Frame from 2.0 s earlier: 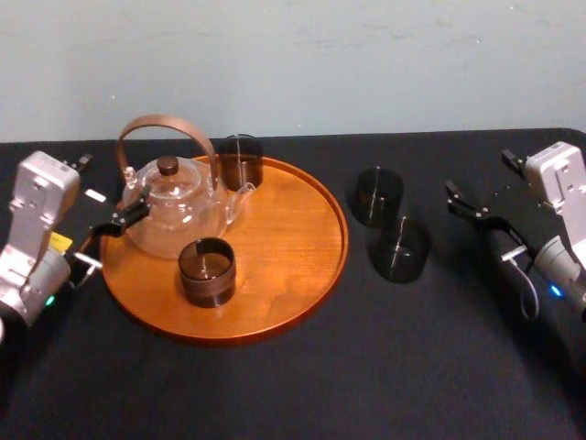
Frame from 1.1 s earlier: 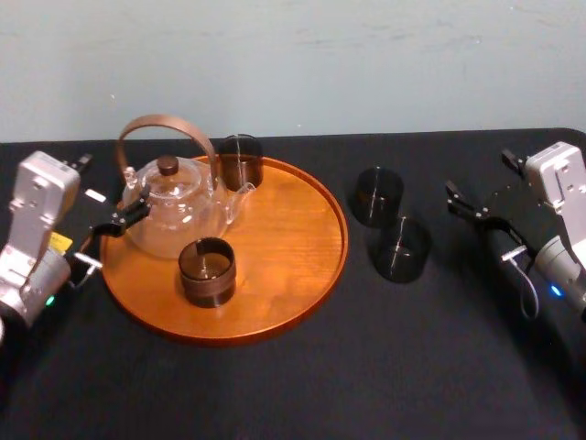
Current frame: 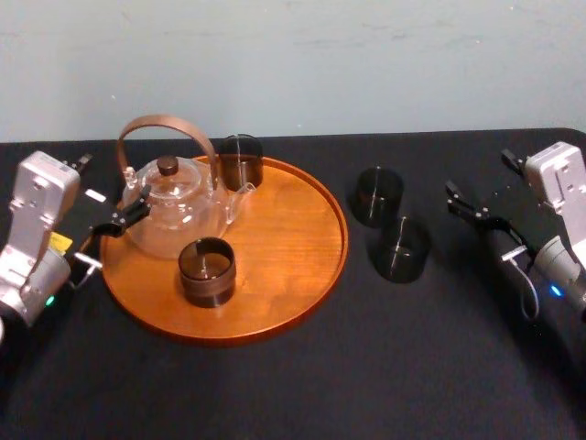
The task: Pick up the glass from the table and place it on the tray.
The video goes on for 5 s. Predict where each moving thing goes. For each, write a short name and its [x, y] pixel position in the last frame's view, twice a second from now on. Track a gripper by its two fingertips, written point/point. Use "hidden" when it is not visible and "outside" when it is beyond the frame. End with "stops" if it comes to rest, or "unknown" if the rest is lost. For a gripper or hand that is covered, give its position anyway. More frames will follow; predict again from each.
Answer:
robot's right gripper: [451, 178]/[504, 151] [448, 179]/[499, 152] [426, 197]/[475, 168] [396, 231]/[441, 200] [402, 247]/[446, 219] [405, 253]/[449, 226] [403, 261]/[446, 237] [397, 252]/[438, 229] [387, 247]/[427, 226] [375, 248]/[414, 226] [375, 248]/[414, 226]

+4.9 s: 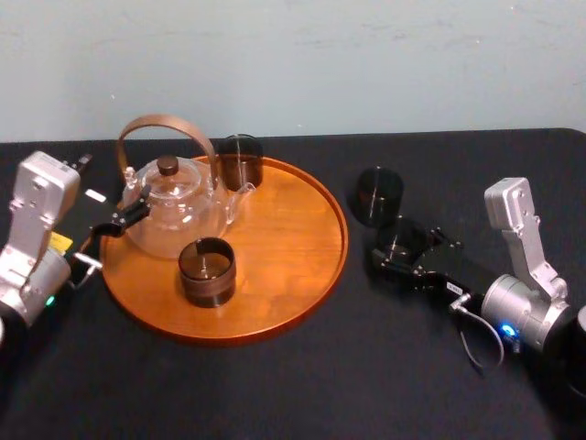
smoky glass cup: [399, 247] [399, 247] [399, 247] [392, 243] [372, 242] [346, 245] [323, 248] [306, 251] [293, 254] [283, 258] [280, 262]
robot's right gripper: [375, 248]/[414, 226] [378, 246]/[412, 226] [377, 246]/[412, 226] [370, 243]/[405, 220] [348, 245]/[381, 218] [324, 246]/[356, 218] [300, 252]/[332, 223] [284, 253]/[315, 224] [270, 257]/[300, 227] [260, 262]/[289, 231] [256, 266]/[285, 236]

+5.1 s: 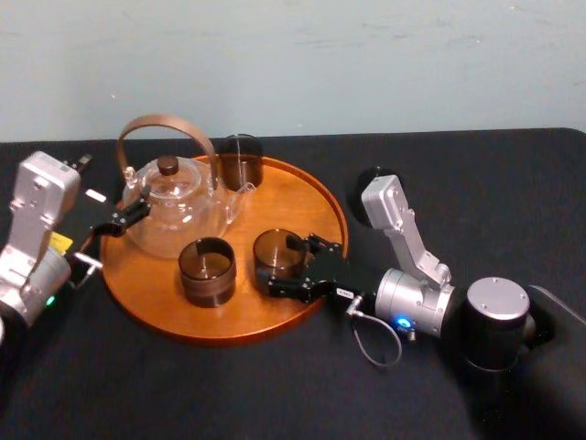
robot's right gripper: [256, 266]/[285, 237] [257, 266]/[286, 237] [258, 265]/[289, 232] [271, 260]/[304, 225] [315, 261]/[351, 229] [371, 238]/[410, 214] [392, 216]/[432, 197] [384, 208]/[422, 188] [377, 201]/[414, 182] [371, 197]/[407, 177] [362, 192]/[398, 172]

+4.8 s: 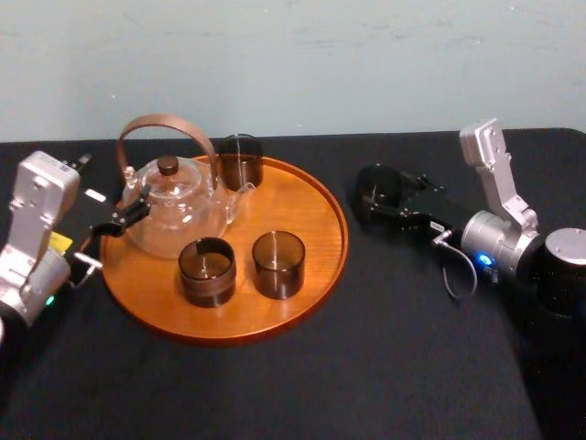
robot's right gripper: [365, 194]/[401, 174] [356, 190]/[390, 170] [349, 189]/[384, 169] stops

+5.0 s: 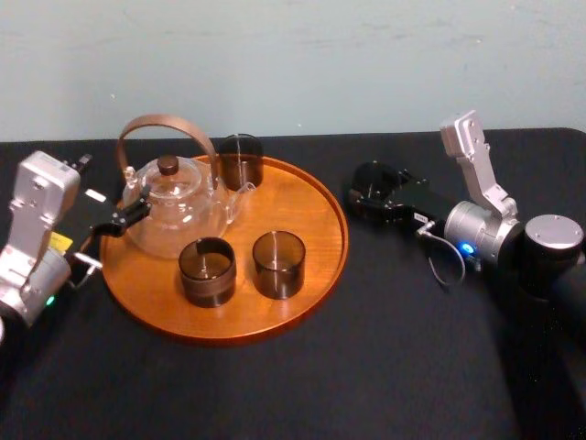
smoky glass cup: [374, 192] [366, 189] [349, 181] [339, 181] [329, 180] [321, 179] stops
robot's right gripper: [351, 188]/[382, 170] [343, 186]/[373, 167] [325, 180]/[355, 158] [304, 180]/[333, 158] [296, 178]/[324, 156] [296, 179]/[324, 157] [296, 178]/[325, 156] [297, 178]/[325, 156] [296, 179]/[324, 157] [300, 173]/[329, 150] [294, 176]/[322, 151]

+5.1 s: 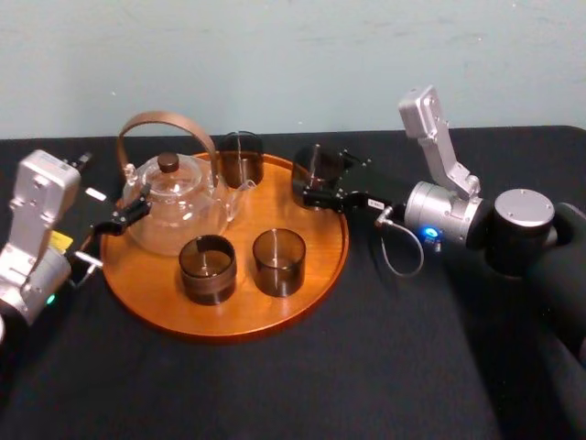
smoky glass cup: [317, 177] [312, 186] [308, 192] [306, 196] [305, 200] [304, 204] stops
robot's right gripper: [292, 178]/[320, 153] [286, 188]/[313, 162] [283, 196]/[308, 171] [282, 196]/[308, 172] [283, 195]/[311, 168] [286, 186]/[315, 157] [292, 188]/[322, 156] [321, 190]/[352, 157] [354, 199]/[388, 166] [377, 204]/[412, 173] [376, 204]/[411, 173]

